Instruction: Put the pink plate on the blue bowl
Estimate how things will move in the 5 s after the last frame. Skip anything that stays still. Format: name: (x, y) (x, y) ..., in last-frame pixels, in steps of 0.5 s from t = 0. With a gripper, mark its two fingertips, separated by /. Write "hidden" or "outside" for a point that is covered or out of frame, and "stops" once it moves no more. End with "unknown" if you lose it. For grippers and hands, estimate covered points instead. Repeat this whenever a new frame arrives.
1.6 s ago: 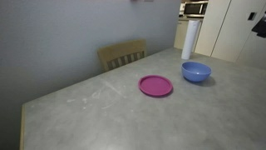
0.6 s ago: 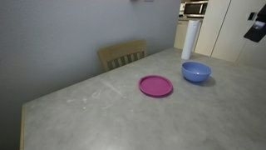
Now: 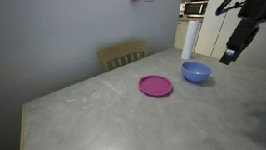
gripper: (231, 58)/(225, 62) (213, 75)/(207, 83) (208, 76)/(200, 84) (185, 72)/(173, 78) (169, 78)/(157, 86) (169, 79)/(157, 87) (160, 80)/(148, 86) (154, 80)/(142, 87) (150, 89)/(139, 97) (147, 88)/(136, 96) (145, 90)/(139, 93)

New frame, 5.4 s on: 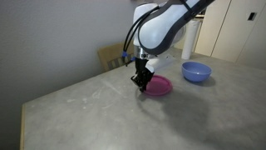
pink plate: (155, 85) (155, 83) (153, 79) (157, 72) (170, 66) (188, 55) (192, 53) (192, 60) (194, 64) (196, 66) (198, 66)
gripper: (144, 90)/(142, 91) (144, 88)/(143, 89) (142, 84)/(141, 85) (144, 78)/(142, 79) (154, 73)/(153, 74) (176, 59)/(174, 60) (183, 55)/(182, 56) (183, 63)/(182, 64) (186, 67)/(185, 68) (189, 70)/(187, 71) (189, 70)/(188, 71)

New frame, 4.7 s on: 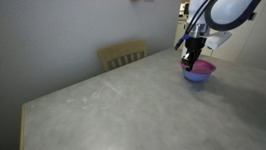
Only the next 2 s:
gripper: (189, 69)/(188, 70) (190, 69)/(187, 71) (190, 64)/(183, 70) (190, 55)/(180, 62) (186, 54)/(178, 59)

